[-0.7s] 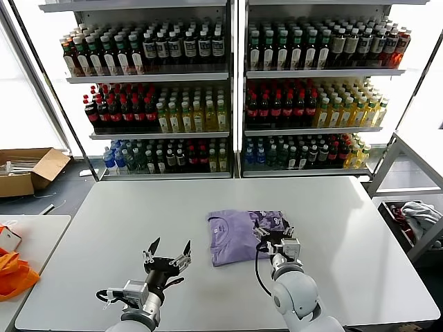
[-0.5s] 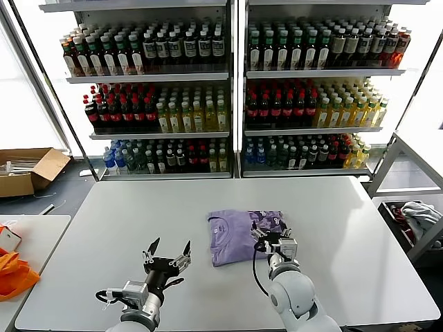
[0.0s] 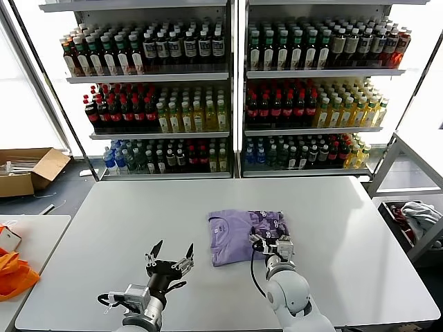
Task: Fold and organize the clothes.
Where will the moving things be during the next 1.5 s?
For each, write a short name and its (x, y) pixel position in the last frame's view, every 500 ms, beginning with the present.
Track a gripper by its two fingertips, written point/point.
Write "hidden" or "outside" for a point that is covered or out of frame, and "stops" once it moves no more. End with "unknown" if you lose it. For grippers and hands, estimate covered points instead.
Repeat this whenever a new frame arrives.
robot's left gripper: (162, 242)/(191, 244) (161, 242)/(190, 245) (154, 235)/(184, 236) (148, 229)/(178, 231)
robot's right gripper: (278, 228)/(254, 227) (282, 228)/(257, 227) (318, 219)/(288, 218) (332, 228)/(301, 227)

